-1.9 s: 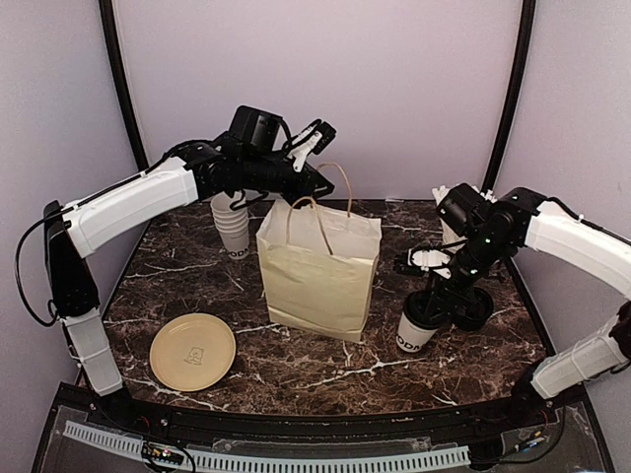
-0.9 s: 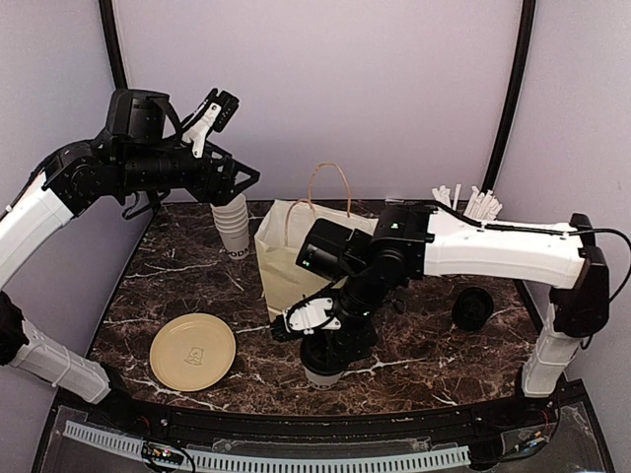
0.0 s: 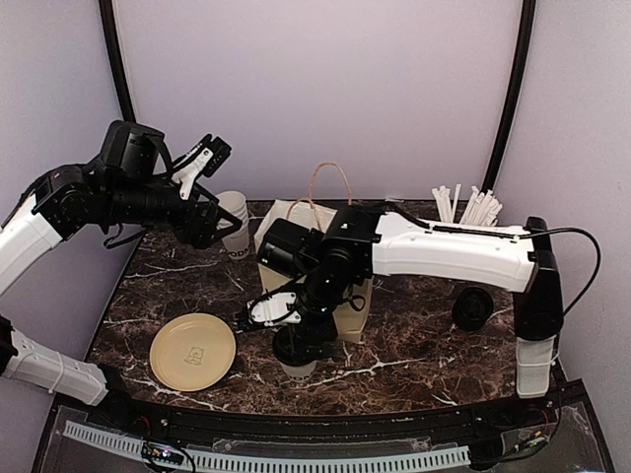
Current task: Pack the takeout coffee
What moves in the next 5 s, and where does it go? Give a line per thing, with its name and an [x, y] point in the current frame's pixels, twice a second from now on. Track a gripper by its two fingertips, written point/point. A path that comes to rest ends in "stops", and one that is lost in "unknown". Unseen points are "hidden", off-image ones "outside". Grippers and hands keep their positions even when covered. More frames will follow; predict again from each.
cream paper bag with handles: [318, 269] [318, 269] [318, 269] [318, 269] [318, 269] [318, 269] [318, 269] [318, 269] [318, 269] [332, 271] [359, 279]
white coffee cup with black lid: [297, 352] [297, 352] [297, 352] [297, 352] [299, 351] [300, 351] [289, 332] [278, 313] [254, 282] [240, 243] [264, 206]
robot's left gripper: [219, 203]/[241, 226] [255, 268]/[264, 303] [286, 310]/[293, 357] [289, 319]/[294, 360] [297, 321]/[302, 357] [298, 323]/[303, 358] [297, 319]/[303, 352] [280, 286]/[287, 322] [230, 255]/[244, 291] [206, 205]/[229, 238] [236, 171]/[260, 206]
robot's right gripper: [299, 365]/[290, 320] [370, 323]/[340, 263] [419, 242]/[424, 202] [414, 238]/[421, 203] [413, 244]/[421, 209] [411, 246]/[418, 212] [404, 225]/[412, 197] [366, 209]/[376, 191] [348, 212]/[355, 200] [353, 210]/[354, 209] [380, 219]/[381, 217]

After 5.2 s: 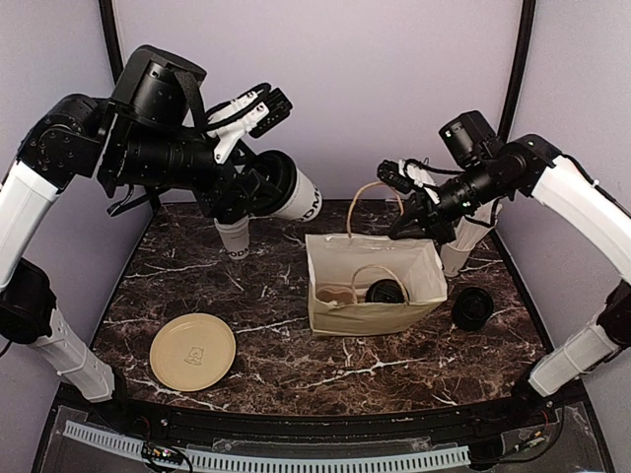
cream paper bag with handles: [373, 284] [379, 295] [382, 318] [382, 337] [383, 345] [383, 350] [383, 352] [383, 346] [383, 339] [383, 335] [379, 346]
white coffee cup with black lid: [285, 187] [327, 255] [351, 293] hidden hidden hidden hidden hidden hidden hidden hidden
white coffee cup with black lid: [384, 303] [387, 307] [389, 314] hidden hidden [394, 331] [395, 333] [395, 331] [396, 329] [396, 328] [395, 337]
robot's left gripper: [255, 160]/[278, 196] [299, 218]/[310, 263] [337, 261]/[347, 316] [361, 301]/[366, 354] [363, 313]/[363, 362] [357, 323]/[353, 368] [354, 327]/[347, 365] [350, 312]/[344, 349] [350, 305]/[345, 342] [350, 306]/[345, 344] [349, 317]/[344, 355]
robot's right gripper: [390, 235]/[390, 234] [400, 267]/[396, 251] [402, 269]/[400, 263] [409, 285]/[408, 284] [408, 288]/[407, 287] [412, 293]/[411, 291] [412, 297]/[411, 296] [408, 303]/[406, 301] [405, 298]/[403, 297] [427, 305]/[401, 280] [437, 268]/[411, 225]

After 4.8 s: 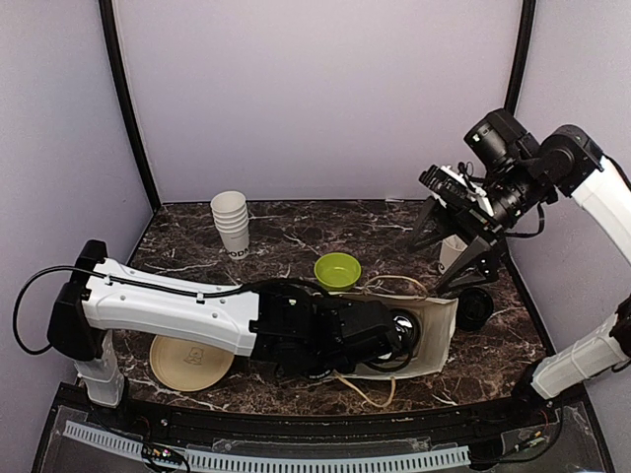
cream paper bag with handles: [383, 335] [374, 358] [370, 348] [368, 334] [373, 308] [374, 295] [374, 302] [379, 302] [378, 304] [378, 308] [371, 309]
white coffee cup with black lid: hidden hidden hidden hidden hidden [349, 307] [351, 315] hidden hidden [355, 324] hidden
white coffee cup with black lid: [396, 328] [392, 347] [391, 340] [390, 333] [390, 320] [391, 318] [392, 328] [394, 327] [394, 329] [395, 333] [389, 335]
robot's left gripper: [350, 308]/[345, 346] [345, 320]/[341, 358] [345, 312]/[342, 349] [344, 301]/[342, 337] [349, 287]/[350, 322] [348, 284]/[352, 316] [350, 291]/[353, 322] [361, 290]/[365, 320] [356, 295]/[360, 325] [362, 292]/[368, 333] [358, 279]/[366, 324]
robot's right gripper: [437, 291]/[405, 251] [432, 238]/[414, 196] [427, 241]/[412, 201] [408, 232]/[412, 216] [396, 253]/[401, 242] [401, 265]/[404, 254] [406, 262]/[409, 249] [419, 239]/[425, 225] [421, 234]/[427, 220] [421, 230]/[427, 216] [423, 223]/[431, 208]

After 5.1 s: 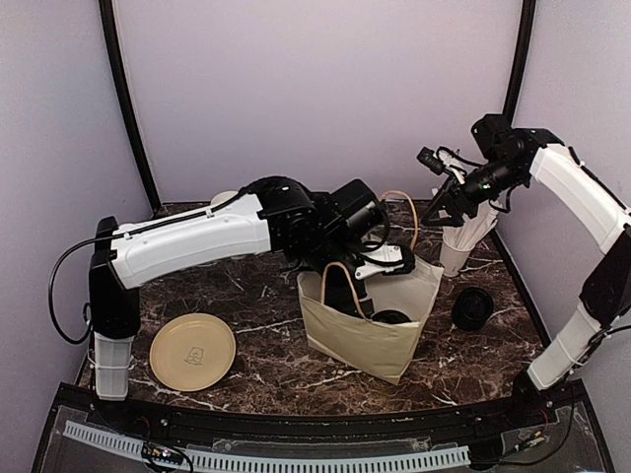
white paper-wrapped straw: [467, 235] [467, 235] [467, 235] [467, 235] [466, 232] [481, 166] [445, 161] [406, 220] [378, 254] [382, 291] [386, 303]
robot's left gripper: [359, 275]/[366, 320] [369, 229]/[381, 279] [293, 142]/[332, 185] [229, 166]/[275, 192] [230, 169]/[275, 193] [222, 165]/[268, 188] [220, 162]/[267, 184] [222, 163]/[269, 186] [227, 167]/[273, 192] [228, 168]/[274, 193] [229, 172]/[275, 198]
robot's right gripper: [423, 223]/[431, 208] [425, 217]/[434, 203] [464, 186]/[476, 180] [458, 224]/[470, 221] [466, 214]/[467, 214] [503, 139]/[503, 138] [503, 127]/[502, 126] [449, 166]/[448, 165] [403, 224]/[403, 223] [386, 246]/[383, 225] [433, 173]/[439, 163]

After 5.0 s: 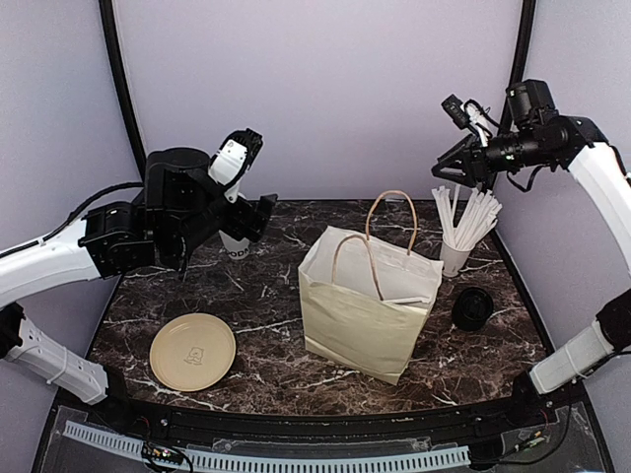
white paper-wrapped straw: [454, 225] [454, 225] [454, 225] [454, 225] [454, 225] [457, 209] [469, 153] [441, 158] [407, 188] [364, 246] [346, 261]
robot's left gripper: [229, 172]/[275, 198] [232, 180]/[277, 206] [234, 185]/[277, 211] [234, 185]/[278, 212] [236, 185]/[279, 212] [238, 187]/[281, 215] [239, 187]/[282, 215] [239, 181]/[283, 209] stops
robot's right gripper: [433, 173]/[439, 163] [456, 184]/[471, 182] [453, 185]/[466, 185] [453, 177]/[466, 176] [454, 186]/[461, 185] [462, 172]/[462, 172] [490, 112]/[491, 112] [498, 75]/[498, 75] [450, 124]/[449, 123] [382, 197]/[382, 196] [358, 209]/[358, 206]

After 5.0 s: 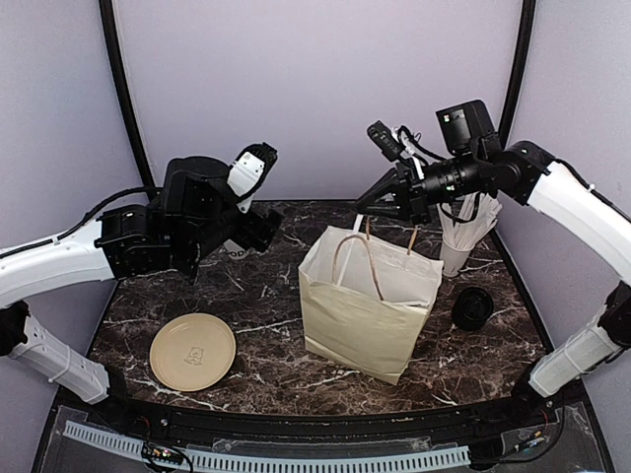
white paper-wrapped straw: [346, 261] [378, 277] [379, 277] [379, 277] [379, 277] [379, 277] [379, 277] [379, 277] [379, 277] [379, 277] [375, 285]
robot's left gripper: [238, 182]/[281, 210] [238, 183]/[281, 212] [239, 192]/[281, 222] [239, 191]/[280, 221] [239, 192]/[281, 222] [241, 194]/[283, 225] [242, 195]/[283, 225] [242, 195]/[283, 225] [238, 188]/[280, 217] [298, 155]/[334, 187] [264, 174]/[301, 204]
robot's right gripper: [358, 209]/[358, 206] [399, 167]/[401, 154] [450, 177]/[459, 175] [443, 182]/[452, 181] [441, 184]/[448, 183] [440, 180]/[446, 179] [436, 183]/[442, 182] [434, 183]/[440, 182] [441, 163]/[457, 160] [412, 214]/[409, 196] [388, 242]/[388, 241]

